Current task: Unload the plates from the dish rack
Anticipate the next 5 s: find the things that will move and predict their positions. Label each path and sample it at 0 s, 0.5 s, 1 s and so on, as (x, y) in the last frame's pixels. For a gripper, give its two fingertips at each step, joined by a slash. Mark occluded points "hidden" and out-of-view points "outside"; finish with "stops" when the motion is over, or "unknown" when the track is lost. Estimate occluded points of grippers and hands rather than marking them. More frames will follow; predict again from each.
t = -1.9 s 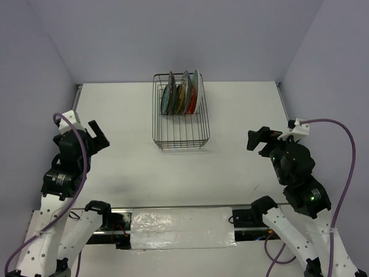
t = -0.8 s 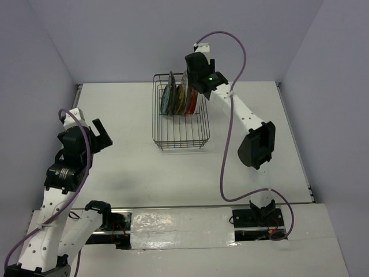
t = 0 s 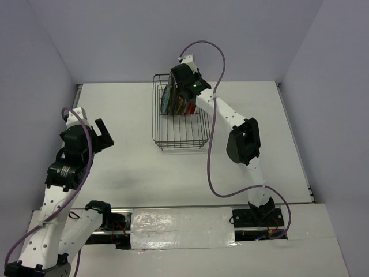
red plate with teal flower: (197, 92) (202, 83) (208, 75) (217, 64) (203, 84) (187, 106) (175, 112) (156, 110) (126, 105) (120, 113) (123, 119)
robot's left gripper: (86, 140)/(107, 133) (86, 140)/(108, 133) (86, 140)/(108, 133) (87, 140)/(108, 133) (108, 131)/(127, 128) (138, 117)/(149, 121) (146, 124)/(156, 126) (147, 125)/(148, 125) (110, 120)/(110, 119) (116, 127)/(116, 127) (115, 139)/(120, 124)
robot's right gripper: (200, 87)/(204, 85) (196, 85)/(196, 85) (197, 81)/(197, 81) (214, 58)/(214, 58) (242, 40)/(242, 40) (213, 87)/(213, 87) (191, 93)/(191, 93) (186, 93)/(193, 90) (196, 93)/(210, 93) (211, 106)/(225, 103) (200, 112)/(217, 111)

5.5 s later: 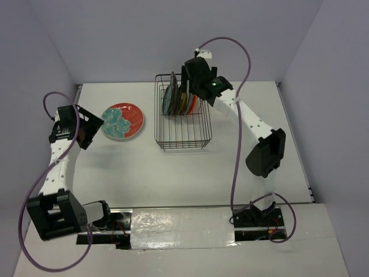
white plate with blue floral rim: (188, 93) (188, 93) (187, 93) (187, 90) (201, 72) (198, 82) (183, 105) (155, 126) (125, 115) (114, 117) (117, 119)
robot's left gripper: (92, 140)/(102, 123) (89, 142)/(107, 132) (90, 142)/(109, 133) (92, 141)/(110, 133) (96, 139)/(115, 132) (128, 115)/(141, 115) (133, 113)/(146, 118) (136, 121)/(142, 123) (127, 125)/(127, 125) (97, 125)/(97, 125) (102, 127)/(102, 127)
robot's right gripper: (187, 86)/(206, 87) (189, 91)/(197, 89) (192, 90)/(193, 90) (191, 88)/(192, 88) (202, 76)/(202, 76) (246, 66)/(247, 66) (194, 101)/(194, 100) (177, 109)/(177, 109) (184, 101)/(198, 99) (208, 111)/(224, 108) (209, 118)/(225, 114)

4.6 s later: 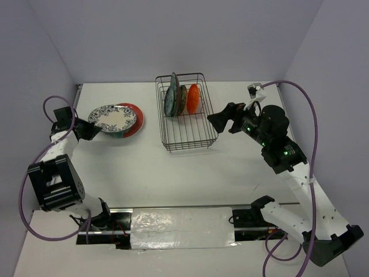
white plate with blue floral rim: (112, 119) (119, 119) (122, 120) stops
large dark teal plate: (175, 94) (175, 94) (175, 94) (175, 94) (175, 94) (175, 94) (177, 94) (179, 94) (180, 91) (188, 73) (183, 59)
robot's left gripper: (99, 128)/(99, 128) (106, 128)/(106, 128) (105, 137)/(111, 121) (95, 131)/(106, 116) (90, 143)/(110, 134) (88, 143)/(108, 134) (89, 142)/(109, 134) (89, 142)/(109, 134) (90, 142)/(110, 134) (90, 142)/(110, 134) (107, 132)/(125, 128)
robot's right gripper: (208, 116)/(225, 112) (208, 119)/(224, 115) (208, 121)/(224, 117) (184, 117)/(204, 113) (169, 92)/(183, 89) (177, 89)/(180, 88) (180, 87)/(180, 87) (183, 87)/(183, 87) (184, 84)/(184, 84) (190, 65)/(190, 65) (204, 49)/(204, 49)

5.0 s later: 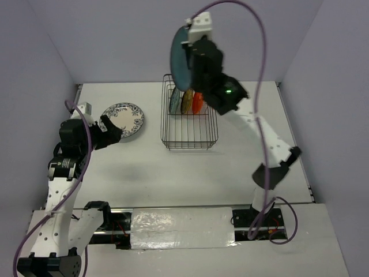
large dark teal plate: (182, 58) (164, 75) (140, 93) (117, 111) (113, 121) (119, 118) stops
robot's left gripper: (102, 135)/(121, 130) (132, 125)/(143, 129) (140, 128)/(140, 128) (107, 124)/(107, 124) (103, 130)/(103, 130) (110, 132)/(114, 123) (109, 139)/(118, 124) (92, 131)/(108, 120) (92, 139)/(111, 131) stops
robot's right gripper: (200, 46)/(201, 46) (184, 102)/(184, 102) (175, 102)/(175, 102) (186, 99)/(199, 98) (200, 114)/(215, 111) (200, 119)/(214, 116) (200, 118)/(215, 117) (200, 97)/(211, 98) (200, 98)/(205, 97) (205, 97)/(206, 97) (206, 93)/(206, 93)

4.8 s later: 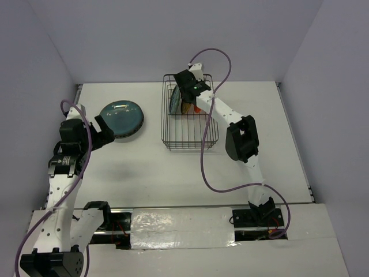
small orange plate: (199, 98) hidden (167, 117) (159, 118) (121, 108) (124, 134) (131, 159) (134, 163) stops
robot's left gripper: (92, 139)/(112, 131) (93, 139)/(112, 131) (129, 125)/(141, 125) (141, 127)/(145, 128) (115, 118)/(115, 118) (110, 135)/(110, 135) (125, 170)/(126, 169) (117, 170)/(129, 157) (86, 145)/(105, 135) (89, 145)/(108, 137) (90, 145)/(109, 137)
robot's right gripper: (205, 95)/(206, 95) (211, 87)/(211, 87) (202, 87)/(203, 87) (169, 114)/(170, 113) (178, 119)/(190, 117) (195, 126)/(209, 123) (197, 143)/(210, 139) (196, 125)/(211, 123) (188, 93)/(199, 93) (193, 98)/(197, 97) (194, 96)/(195, 96)

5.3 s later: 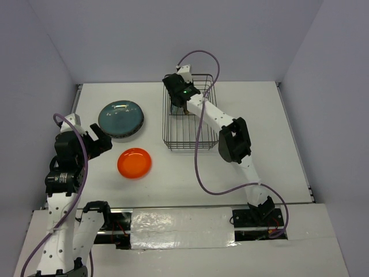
small yellow patterned plate: (188, 99) (197, 89) (181, 124) (165, 135) (142, 145) (132, 158) (134, 162) stops
robot's left gripper: (90, 145)/(109, 137) (94, 144)/(113, 136) (135, 134)/(144, 136) (150, 141)/(150, 141) (127, 150)/(127, 150) (121, 169)/(127, 164) (106, 154)/(122, 144) (94, 147)/(114, 139) (97, 144)/(116, 138) stops
robot's right gripper: (195, 95)/(195, 95) (215, 76)/(215, 76) (189, 125)/(190, 125) (175, 128)/(175, 128) (179, 130)/(190, 126) (190, 135)/(202, 130) (179, 122)/(197, 118) (173, 99)/(184, 97) (181, 97)/(186, 96) (183, 95)/(183, 95) (184, 88)/(184, 88)

